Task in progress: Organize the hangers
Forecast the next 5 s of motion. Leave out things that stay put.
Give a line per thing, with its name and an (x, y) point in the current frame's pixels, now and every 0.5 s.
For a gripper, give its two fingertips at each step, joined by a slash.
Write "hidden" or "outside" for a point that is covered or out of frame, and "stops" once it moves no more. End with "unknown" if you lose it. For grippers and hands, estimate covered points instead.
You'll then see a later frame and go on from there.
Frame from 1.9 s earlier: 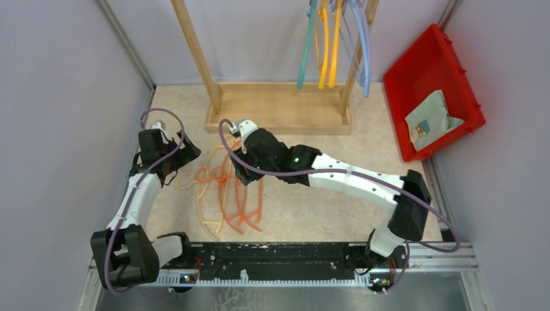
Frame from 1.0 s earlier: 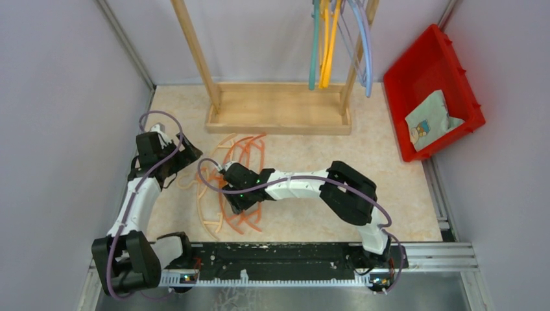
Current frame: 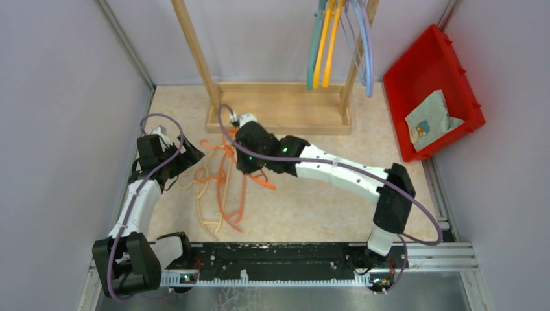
orange hanger: (242, 160) (217, 58) (235, 41) (267, 30) (274, 33) (285, 36) (290, 34) (275, 38) (277, 38) (283, 38) (271, 37)
robot's left gripper: (185, 166)/(203, 154) (186, 165)/(203, 153) (187, 167)/(204, 155) (187, 169)/(204, 157) (188, 170)/(205, 158) (189, 170)/(206, 158) (190, 171)/(207, 159) (187, 173)/(204, 160) (176, 179)/(193, 163) stops
robot's right gripper: (239, 165)/(240, 165) (220, 67)/(221, 67) (232, 49)/(232, 49) (261, 25)/(261, 25) (269, 34)/(270, 34) (273, 31)/(296, 44) (225, 101)/(257, 96) (218, 189)/(238, 175) (215, 215)/(227, 205) (219, 221)/(227, 216) (228, 212)/(228, 212)

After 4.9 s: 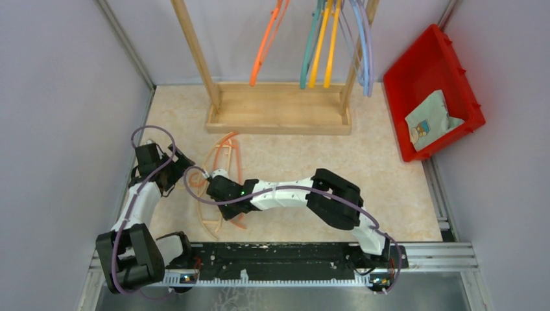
orange hanger: (268, 37) (282, 38) (275, 37) (271, 37) (275, 37) (283, 38) (283, 38) (281, 39) (286, 38) (295, 37) (303, 35)
orange hanger: (224, 180) (232, 169) (247, 185) (258, 197) (258, 197) (262, 196) (237, 144) (209, 86) (213, 52) (231, 44) (249, 37)
robot's right gripper: (225, 214)/(226, 214) (237, 172)/(237, 172) (247, 173)/(249, 172) (260, 222)/(273, 212) (261, 227)/(272, 218) (264, 223)/(265, 222) (260, 203)/(260, 203) (195, 120)/(195, 120) (197, 56)/(198, 56) (222, 35)/(223, 35) (233, 38)/(234, 40)

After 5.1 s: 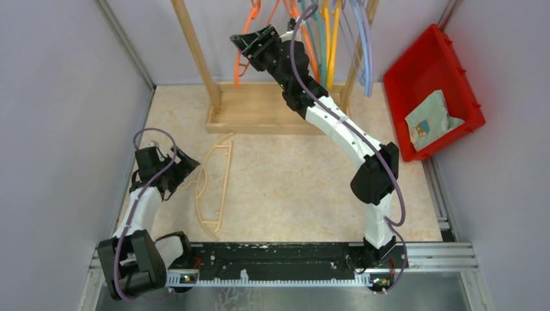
orange hanger: (253, 36) (253, 38) (259, 38) (260, 37) (262, 37) (264, 36) (262, 37) (259, 38) (261, 38) (256, 38) (255, 38)
beige hanger: (211, 185) (211, 185) (211, 185) (211, 185) (211, 185) (211, 185) (211, 185) (212, 184) (213, 181) (213, 168) (218, 165)
robot's left gripper: (183, 178)/(198, 163) (183, 179)/(198, 163) (174, 173)/(190, 157) (166, 168)/(182, 152) (188, 184)/(198, 174) (193, 195)/(204, 186) (191, 196)/(203, 188) (197, 188)/(198, 188) (196, 182)/(196, 182) (196, 168)/(196, 168) (201, 167)/(201, 167)
robot's right gripper: (232, 38)/(240, 46) (237, 53)/(262, 61) (233, 142)/(260, 129) (222, 186)/(241, 171) (261, 148)/(281, 144) (270, 143)/(289, 140) (281, 138)/(300, 136) (282, 137)/(301, 135) (282, 141)/(298, 139) (259, 153)/(271, 150) (234, 172)/(244, 177)

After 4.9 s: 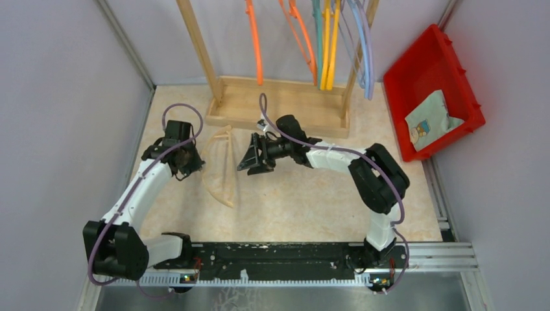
orange hanger: (301, 37) (297, 37) (293, 38) (293, 38) (294, 38) (290, 38) (290, 38) (291, 38) (288, 38) stops
orange hanger: (255, 38) (253, 37) (251, 37) (251, 37) (250, 36) (246, 36) stops
beige hanger: (217, 165) (218, 165) (219, 164) (216, 157) (213, 147) (208, 139) (209, 133) (211, 129) (210, 110) (213, 78) (223, 55)
robot's left gripper: (200, 167)/(200, 167) (202, 166)/(202, 166) (202, 166)/(202, 166) (202, 165)/(202, 165) (197, 164)/(207, 158) (202, 170)/(213, 160) (205, 162)/(215, 151) (213, 149)/(214, 147) (206, 130)/(209, 129) (195, 94)/(198, 94) (218, 57)/(221, 57)
robot's right gripper: (238, 169)/(247, 173) (221, 173)/(229, 179) (231, 177)/(243, 181) (227, 178)/(234, 181) (222, 167)/(222, 168) (218, 156)/(218, 156) (220, 148)/(220, 148) (220, 149)/(220, 150) (246, 142)/(252, 148) (273, 147)/(286, 150) (283, 142)/(295, 146)

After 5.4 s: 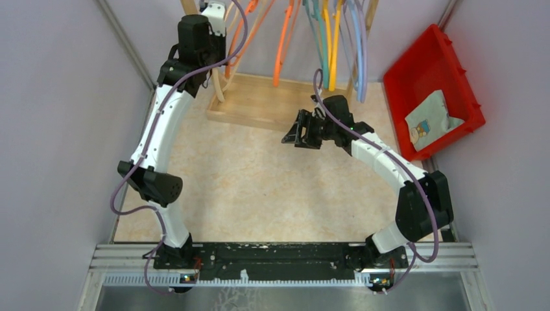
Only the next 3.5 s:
beige hanger: (232, 43) (225, 32) (227, 30) (229, 29) (232, 28) (230, 29) (224, 29) (221, 31)
robot's left gripper: (221, 48)/(224, 49) (213, 45)/(216, 46) (204, 34)/(208, 35) (218, 20)/(221, 21) (223, 21)/(228, 23) (210, 23)/(237, 32) (193, 39)/(222, 48) (191, 88)/(217, 93)
robot's right gripper: (283, 141)/(295, 144) (283, 140)/(295, 144) (282, 133)/(293, 137) (284, 129)/(294, 134) (287, 128)/(296, 133) (286, 128)/(297, 133) (289, 132)/(305, 136) (299, 142)/(320, 142)

